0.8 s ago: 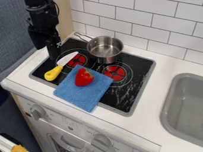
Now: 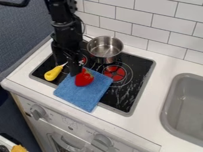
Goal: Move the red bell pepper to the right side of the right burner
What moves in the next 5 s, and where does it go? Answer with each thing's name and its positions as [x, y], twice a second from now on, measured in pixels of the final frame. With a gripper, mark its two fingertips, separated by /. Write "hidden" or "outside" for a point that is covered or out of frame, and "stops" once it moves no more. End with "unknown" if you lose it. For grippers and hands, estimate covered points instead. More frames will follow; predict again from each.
red toy bell pepper: [84, 77] [85, 78] [85, 78] [87, 77] [89, 75] [90, 75] [92, 74] [105, 66] [127, 68] [127, 69] [127, 70]
black robot gripper: [60, 63]/[75, 75] [66, 73]/[79, 83] [71, 82]/[82, 90] [74, 77]/[87, 86] [78, 72]/[91, 82] [81, 71]/[95, 82] [84, 72]/[97, 83] [97, 64]/[111, 75] [122, 64]/[137, 76] [120, 60]/[138, 73] [115, 47]/[133, 58]

